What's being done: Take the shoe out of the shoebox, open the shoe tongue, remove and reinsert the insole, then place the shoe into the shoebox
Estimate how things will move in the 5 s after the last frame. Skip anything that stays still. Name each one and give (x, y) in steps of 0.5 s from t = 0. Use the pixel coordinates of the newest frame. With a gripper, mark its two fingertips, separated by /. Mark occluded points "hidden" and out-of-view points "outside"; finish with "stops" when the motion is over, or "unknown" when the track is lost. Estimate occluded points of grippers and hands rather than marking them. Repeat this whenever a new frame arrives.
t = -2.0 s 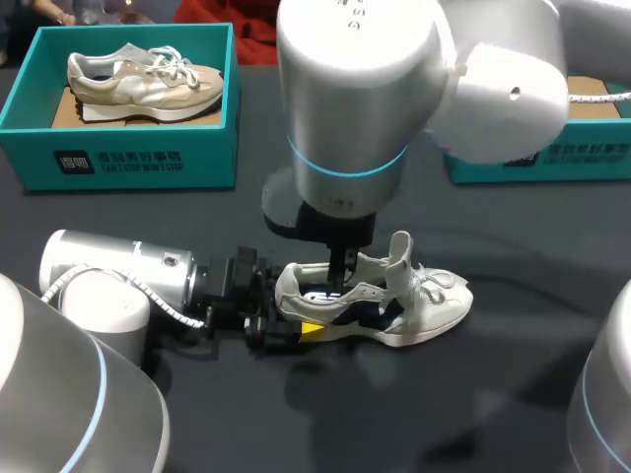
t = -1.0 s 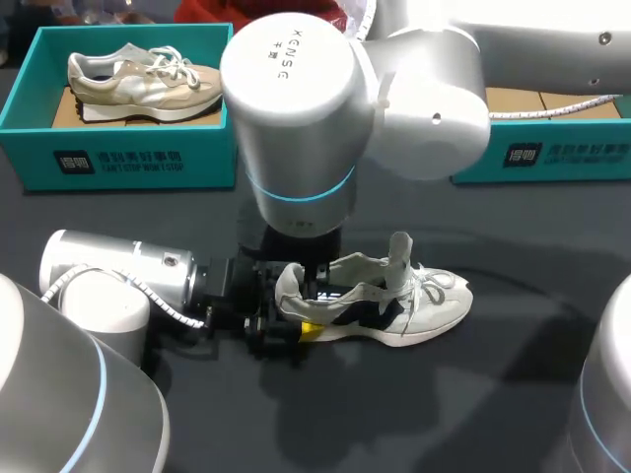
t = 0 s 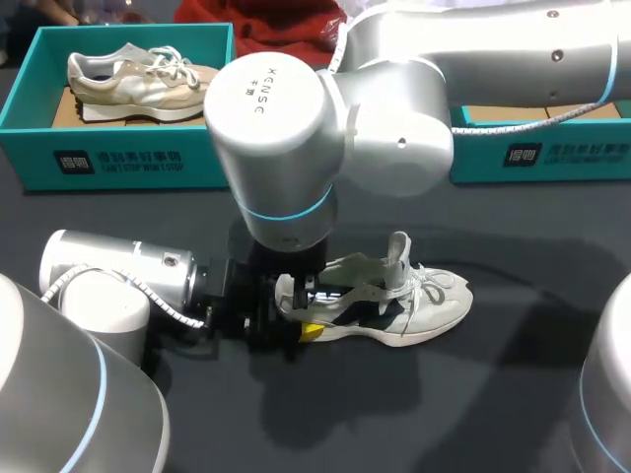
robot's right gripper: (310, 290)/(310, 290) (325, 292)/(325, 291) (340, 297)/(340, 297) (355, 297)/(355, 295) (360, 308)/(361, 290) (358, 314)/(360, 298) (362, 310)/(362, 308) (363, 311)/(363, 309) (370, 302)/(369, 301) (377, 294)/(376, 293) (363, 282)/(362, 281)

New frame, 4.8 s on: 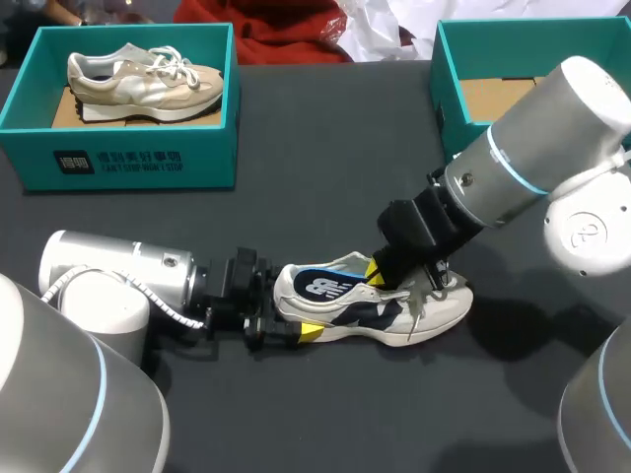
black insole with white logo: (375, 298) (371, 292) (363, 294) (350, 290) (348, 288) (347, 288) (347, 287) (343, 285) (336, 282) (329, 279) (318, 267)
robot's right gripper: (370, 286)/(369, 285) (360, 274)/(360, 273) (353, 277)/(353, 276) (338, 274)/(336, 272) (341, 279)/(335, 263) (338, 277)/(329, 259) (336, 283)/(329, 267) (327, 286)/(323, 271) (315, 289)/(314, 284) (299, 282)/(298, 280) (295, 279)/(294, 277)

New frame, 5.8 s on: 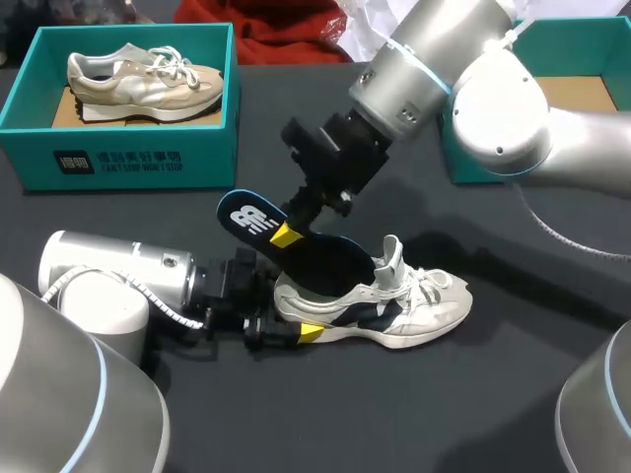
black insole with white logo: (301, 248) (308, 216) (315, 184) (377, 143) (427, 144) (459, 147) (480, 163) (491, 181) (494, 194) (497, 205) (497, 206)
robot's right gripper: (274, 247)/(273, 244) (273, 192)/(272, 190) (290, 177)/(289, 175) (354, 131)/(353, 130) (392, 116)/(392, 115) (434, 126)/(434, 125) (457, 139)/(457, 137) (473, 161)/(472, 159) (473, 168)/(472, 166) (476, 188)/(475, 185) (475, 188)/(474, 186)

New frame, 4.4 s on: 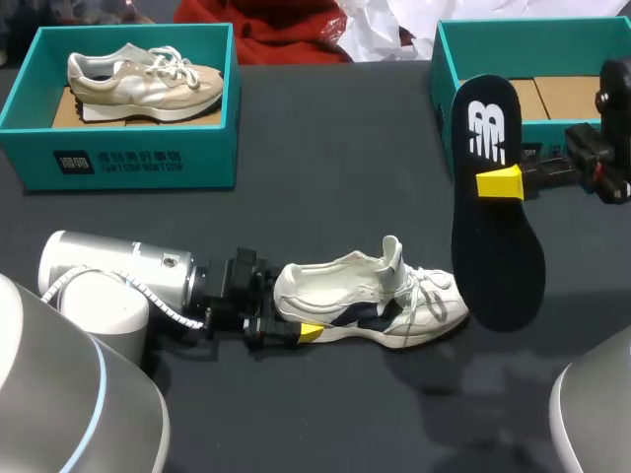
robot's left gripper: (322, 290)/(322, 330) (320, 289)/(320, 332) (309, 289)/(308, 333) (301, 281)/(299, 327) (297, 287)/(296, 333) (289, 280)/(290, 326) (286, 269)/(291, 315) (292, 271)/(294, 318) (314, 258)/(313, 305) (336, 239)/(337, 285) (349, 260)/(350, 281)

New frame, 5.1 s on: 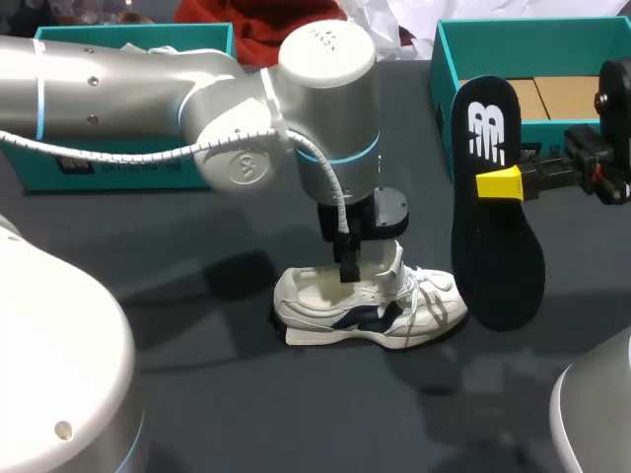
white and navy sneaker: (373, 300) (373, 300) (373, 299) (364, 293) (357, 286) (349, 282) (342, 283) (342, 290) (342, 296) (343, 302) (348, 305)
robot's left gripper: (350, 264)/(352, 284) (354, 274)/(355, 294) (360, 286)/(360, 287) (360, 274)/(359, 275) (354, 266)/(353, 267) (346, 257)/(344, 257) (348, 264)/(346, 265) (352, 273)/(351, 273) (355, 282)/(354, 282) (356, 291)/(354, 291) (361, 294)/(359, 294)

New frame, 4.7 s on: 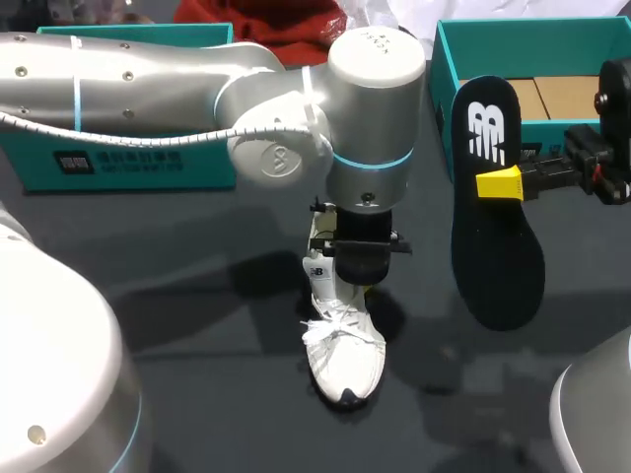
black insole with white logo: (497, 206) (497, 206) (497, 206) (497, 206) (497, 206) (497, 206) (497, 206) (497, 205) (492, 193) (479, 168) (465, 153)
robot's left gripper: (357, 292)/(355, 292) (365, 294)/(363, 294) (395, 281)/(359, 280) (414, 214)/(356, 230) (388, 200)/(333, 222) (391, 151)/(344, 184) (385, 134)/(352, 171) (382, 114)/(365, 158) (381, 101)/(370, 148) (376, 100)/(365, 148) (375, 99)/(364, 148)
robot's right gripper: (475, 187)/(474, 185) (475, 187)/(474, 185) (475, 187)/(474, 185) (475, 187)/(474, 185) (475, 187)/(474, 185) (475, 187)/(474, 185) (475, 187)/(474, 185) (475, 187)/(474, 185) (477, 180)/(476, 178) (466, 140)/(465, 140) (453, 107)/(452, 108)

